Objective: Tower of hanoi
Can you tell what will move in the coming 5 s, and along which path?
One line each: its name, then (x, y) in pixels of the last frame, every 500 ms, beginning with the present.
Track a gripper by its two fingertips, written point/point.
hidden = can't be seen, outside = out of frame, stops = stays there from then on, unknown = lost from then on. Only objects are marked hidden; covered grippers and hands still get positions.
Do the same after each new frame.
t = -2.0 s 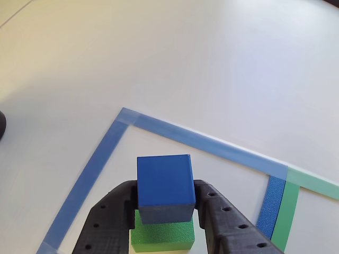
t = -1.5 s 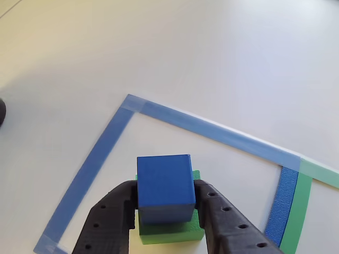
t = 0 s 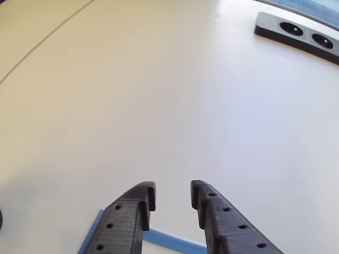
small blue cube: hidden (20, 157) (8, 166) hidden hidden hidden hidden hidden hidden hidden hidden
orange block: hidden (268, 142) (224, 117) (169, 113) (126, 135) (83, 156) (65, 187) (47, 218) (45, 217) (60, 206) (76, 210)
black gripper: (153, 183)/(194, 181) (164, 183)/(194, 181) (155, 183)/(194, 181) (113, 186)/(194, 181) (59, 192)/(194, 181) (5, 198)/(194, 181) (3, 207)/(194, 181) (1, 216)/(194, 181) (0, 220)/(194, 181) stops

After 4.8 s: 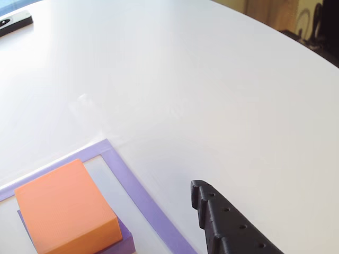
orange block: (68, 212) (88, 208) (104, 204) (109, 204) (130, 198) (143, 188) (145, 185) stops
black gripper: (0, 220)/(194, 181) (0, 217)/(194, 181) (0, 213)/(194, 181) (3, 202)/(194, 181) (29, 193)/(194, 181) (81, 183)/(198, 181) (88, 183)/(199, 181) stops

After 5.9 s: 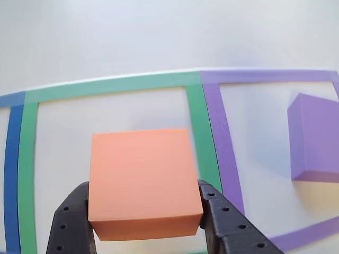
small blue cube: hidden hidden hidden hidden hidden (12, 199) (38, 66) (65, 49) (79, 100) (82, 153) (85, 173)
orange block: (145, 185) (145, 185) (145, 186) (144, 195) (149, 216) (162, 217) (159, 67) (192, 69) (233, 144) (261, 209) (282, 232)
black gripper: (88, 183)/(199, 181) (88, 183)/(199, 181) (86, 183)/(198, 181) (74, 184)/(196, 181) (69, 186)/(194, 181) (160, 183)/(194, 181) (168, 184)/(194, 181) (66, 185)/(194, 181) (44, 188)/(194, 181) (27, 192)/(194, 181) (23, 193)/(194, 181)

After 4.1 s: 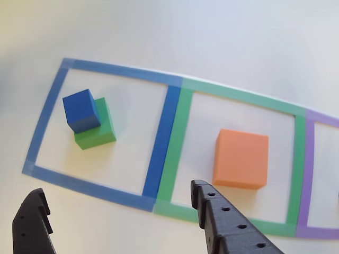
small blue cube: (82, 111) (82, 164) (85, 175) (88, 187) (99, 194) (116, 197) (133, 199) (150, 201) (159, 202) (162, 202) (166, 203)
orange block: (241, 159) (266, 222) (286, 235) (307, 249) (329, 253) hidden hidden hidden hidden hidden (220, 251)
black gripper: (40, 189)/(194, 181) (23, 193)/(194, 181) (23, 193)/(194, 181) (23, 193)/(194, 181) (25, 193)/(194, 181) (45, 190)/(194, 181) (78, 187)/(194, 181) (111, 183)/(194, 181) (127, 182)/(194, 181) (130, 182)/(195, 181) (134, 182)/(196, 181)

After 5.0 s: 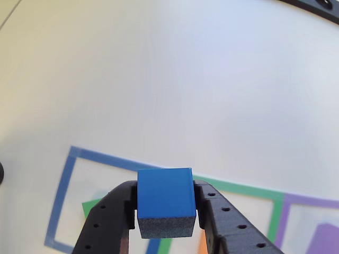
orange block: (220, 251) (157, 213) (95, 175) (67, 153) hidden hidden hidden hidden hidden hidden hidden
black gripper: (134, 182)/(196, 181) (134, 182)/(196, 181) (134, 182)/(196, 181) (134, 182)/(196, 181) (134, 182)/(196, 181) (134, 182)/(196, 181) (134, 182)/(196, 181) (134, 182)/(196, 181) (134, 182)/(196, 181) (134, 182)/(196, 181) (118, 182)/(195, 181)

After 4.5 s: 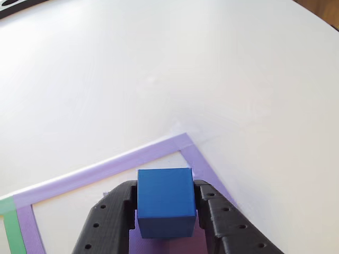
small blue cube: (166, 203) hidden hidden hidden hidden (249, 96) (282, 64) hidden hidden hidden hidden
orange block: hidden hidden hidden hidden hidden (132, 115) (155, 68) (196, 84) (238, 157) (257, 214) (288, 208)
black gripper: (134, 182)/(196, 181) (118, 182)/(195, 181) (101, 182)/(194, 181) (95, 183)/(194, 181) (128, 183)/(194, 181) (162, 184)/(194, 181) (150, 182)/(194, 181) (77, 187)/(194, 181) (20, 194)/(194, 181) (7, 198)/(194, 181) (5, 198)/(194, 181)

